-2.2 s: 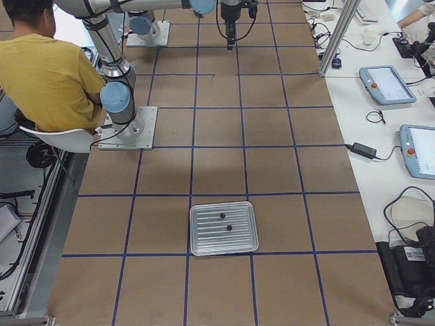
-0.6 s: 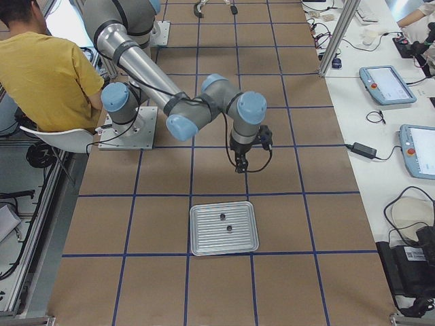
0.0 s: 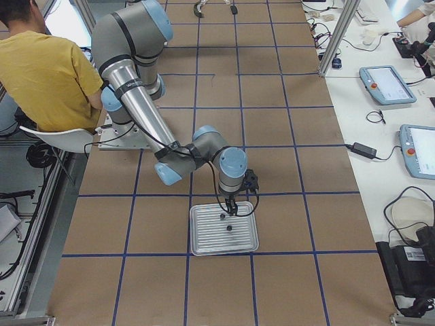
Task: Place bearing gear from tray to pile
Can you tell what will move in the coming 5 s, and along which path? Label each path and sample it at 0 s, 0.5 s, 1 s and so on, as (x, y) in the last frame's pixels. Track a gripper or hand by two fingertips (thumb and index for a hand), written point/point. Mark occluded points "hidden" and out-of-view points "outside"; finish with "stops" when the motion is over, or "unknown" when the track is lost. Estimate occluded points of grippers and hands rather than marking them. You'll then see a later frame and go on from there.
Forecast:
small black bearing gear: (222, 216) hidden hidden hidden hidden hidden (246, 173) (243, 130) (235, 90) (224, 67) hidden
robot's right gripper: (225, 192)/(230, 212) (222, 205)/(227, 224) (221, 207)/(225, 224) (222, 210)/(225, 225) (223, 214)/(224, 222) (224, 213)/(225, 219) (234, 187)/(235, 193) (244, 124)/(245, 128) (233, 74)/(233, 77) (224, 61)/(223, 65) (230, 59)/(231, 70)

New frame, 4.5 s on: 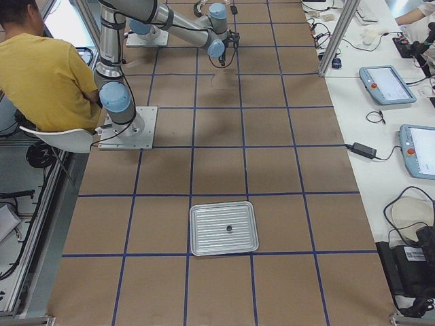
robot's left gripper: outside outside outside/(230, 6) (231, 25)/(227, 34) (228, 44)/(224, 53) (225, 55)/(221, 64) (224, 58)/(220, 67) (223, 60)/(220, 67) (223, 62)/(220, 68) (222, 65)/(221, 67) (231, 53)/(230, 56)
robot's right gripper: (224, 61)/(223, 65) (232, 59)/(232, 70) (243, 87)/(245, 101) (237, 149)/(242, 167) (227, 204)/(233, 224) (227, 222)/(232, 243) (228, 218)/(233, 240) (229, 220)/(232, 236) (229, 223)/(231, 232) (232, 222)/(233, 227) (252, 173)/(254, 178)

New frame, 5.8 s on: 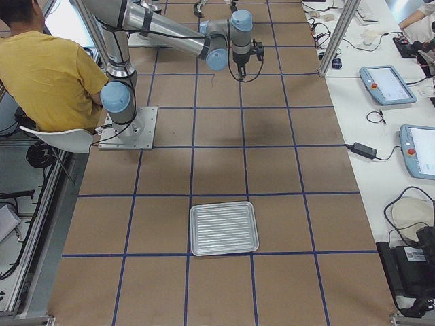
small black bearing gear: (242, 79) (236, 72) (229, 66) (226, 63) stops
robot's left gripper: (233, 3)/(233, 5) outside/(221, 1) (218, 3)/(219, 5) (217, 3)/(218, 6) outside/(225, 2) (242, 4)/(243, 11) (244, 28)/(243, 37) (235, 46)/(233, 55) (232, 52)/(229, 61) (229, 56)/(226, 64) (227, 59)/(226, 64)
robot's right gripper: (241, 78)/(242, 82) (228, 60)/(228, 63) (231, 58)/(231, 66) (243, 54)/(244, 68) (241, 38)/(242, 53) (240, 38)/(241, 52) (238, 38)/(240, 52) (236, 36)/(239, 49) (236, 38)/(240, 52) (237, 40)/(240, 53) (236, 42)/(240, 56)

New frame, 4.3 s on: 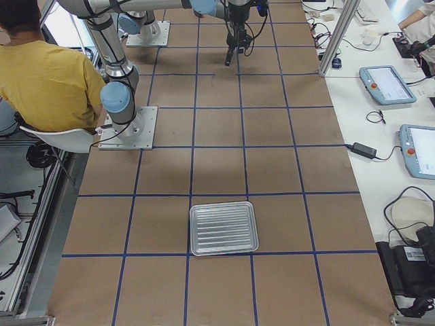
hand on the left: outside outside outside outside (13, 27)/(14, 31) (19, 32)/(21, 35) (25, 37)/(28, 40) (27, 40)/(31, 42) (29, 41)/(32, 44) (28, 45)/(32, 45) (26, 45)/(28, 44)
robot's left gripper: (230, 54)/(227, 63) (228, 57)/(226, 65) (226, 60)/(225, 63) (227, 55)/(227, 58) (235, 20)/(235, 22) outside/(225, 1) (222, 2)/(222, 4) (221, 4)/(222, 6) (221, 4)/(221, 6) (221, 1)/(221, 7) outside

